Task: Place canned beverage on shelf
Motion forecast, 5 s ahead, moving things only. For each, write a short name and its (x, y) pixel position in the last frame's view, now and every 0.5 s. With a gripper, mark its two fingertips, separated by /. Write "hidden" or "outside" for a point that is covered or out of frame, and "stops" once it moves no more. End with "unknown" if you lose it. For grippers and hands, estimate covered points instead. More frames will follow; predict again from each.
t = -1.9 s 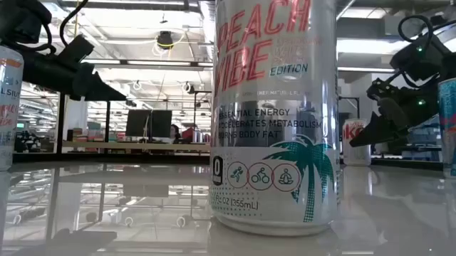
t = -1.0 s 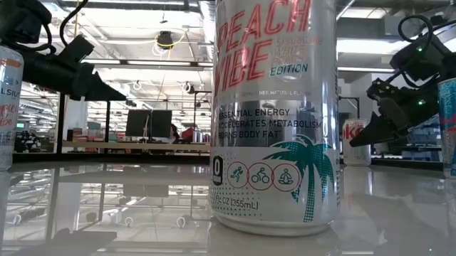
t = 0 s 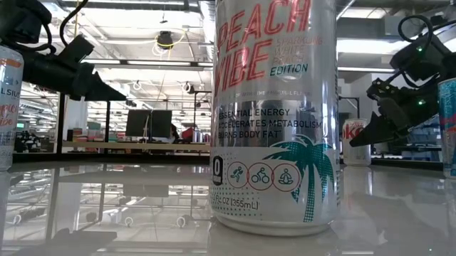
robot's left gripper: (125, 97)/(125, 97) (125, 97)/(125, 97) (124, 97)/(124, 97) (125, 97)/(125, 97) (127, 87)/(127, 87) (130, 48)/(130, 48) (132, 43)/(132, 41) (152, 37)/(153, 31) (159, 35)/(160, 26) (162, 29)/(155, 15) (202, 42)/(194, 29)
robot's right gripper: (351, 144)/(352, 145) (351, 144)/(352, 145) (351, 144)/(352, 145) (351, 144)/(352, 145) (343, 129)/(343, 130) (322, 36)/(322, 39) outside outside outside outside (296, 39)/(294, 42)

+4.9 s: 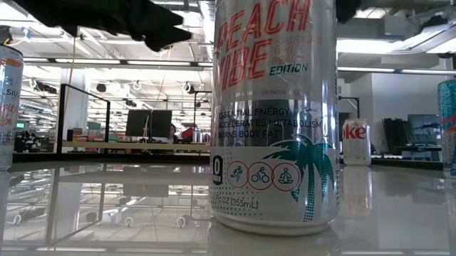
blue Red Bull can: hidden hidden hidden hidden hidden hidden (207, 91) (212, 101) (214, 112) (215, 119) (218, 122)
robot's left gripper: (192, 35)/(184, 22) (240, 68)/(232, 55) (253, 91)/(248, 83) (250, 97)/(246, 91) (249, 100)/(245, 92) (247, 90)/(244, 84) (213, 54)/(213, 48) (214, 83)/(215, 78) (219, 95)/(217, 92) (222, 102)/(218, 100) (224, 106)/(223, 107)
robot's right gripper: (290, 22)/(287, 26) (292, 75)/(291, 77) (289, 94)/(288, 95) (287, 90)/(286, 92) (286, 89)/(286, 91) (286, 89)/(286, 91) (286, 89)/(285, 90) (273, 67)/(272, 69) stops

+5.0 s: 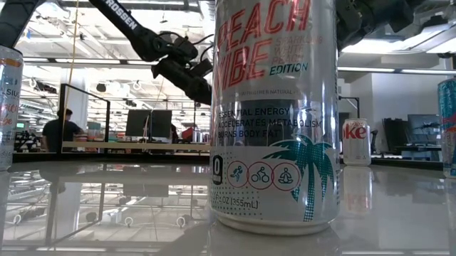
robot's left gripper: (224, 106)/(223, 107) (220, 106)/(219, 103) (218, 101)/(217, 97) (219, 106)/(221, 103) (220, 105)/(222, 104) (217, 97)/(214, 95) (214, 99)/(211, 98) (215, 106)/(212, 105) (215, 107)/(212, 104) (217, 106)/(214, 105) (218, 89)/(214, 87)

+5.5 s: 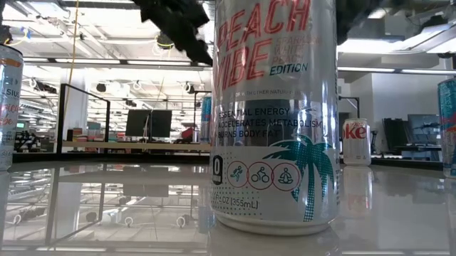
blue Red Bull can: (455, 128) (455, 128) (455, 128) (455, 128) (455, 128) (442, 120) (394, 90) hidden hidden hidden hidden
robot's left gripper: (214, 63)/(209, 57) (200, 21)/(196, 18) (201, 7)/(196, 5) (203, 4)/(199, 2) (203, 5)/(198, 3) (195, 10)/(189, 7) (205, 23)/(199, 18) (229, 59)/(218, 50) (232, 82)/(225, 75) (231, 83)/(225, 77) (251, 88)/(248, 79)
robot's right gripper: (284, 62)/(283, 65) (401, 61)/(402, 63) (440, 64)/(449, 69) outside outside outside (373, 56)/(371, 67) (284, 81)/(277, 87) (268, 98)/(261, 104) (281, 98)/(271, 105) (339, 84)/(332, 93)

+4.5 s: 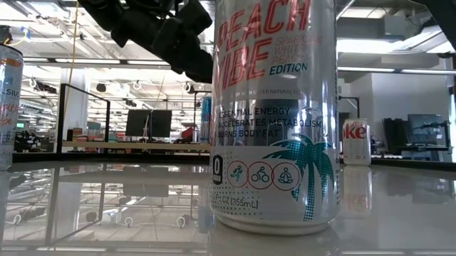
robot's left gripper: (231, 83)/(225, 77) (251, 88)/(248, 79) (252, 86)/(249, 80) (255, 90)/(251, 85) (263, 97)/(259, 92) (260, 101)/(257, 97) (223, 59)/(221, 53) (211, 91)/(212, 88) (212, 96)/(213, 93) (212, 96)/(213, 93) (216, 79)/(217, 76)
robot's right gripper: (281, 98)/(271, 105) (339, 84)/(332, 93) (362, 87)/(360, 100) (359, 88)/(358, 100) (358, 87)/(356, 99) (357, 87)/(356, 99) (357, 87)/(355, 99) (355, 86)/(354, 98) (355, 86)/(353, 98) (354, 86)/(353, 99) (347, 86)/(347, 97)

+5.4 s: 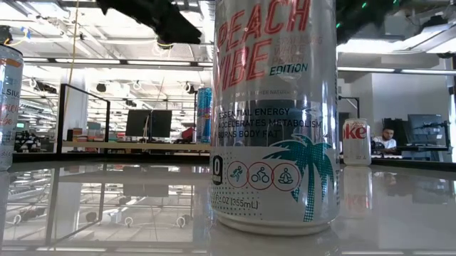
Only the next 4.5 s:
silver Diet Coke can: hidden hidden hidden hidden hidden hidden hidden (154, 101) (159, 115) (158, 117)
robot's left gripper: (200, 41)/(201, 36) (194, 48)/(192, 41) (194, 49)/(192, 44) (193, 50)/(192, 45) (189, 54)/(187, 50) (174, 57)/(173, 53) (149, 43)/(151, 39) (146, 42)/(148, 38) stops
robot's right gripper: (280, 66)/(284, 76) (256, 97)/(263, 104) (249, 115)/(256, 120) (249, 125)/(257, 129) (262, 99)/(270, 101) (229, 25)/(237, 31) (167, 54)/(176, 62) (152, 86)/(162, 94) (154, 93)/(164, 101) (154, 88)/(166, 98)

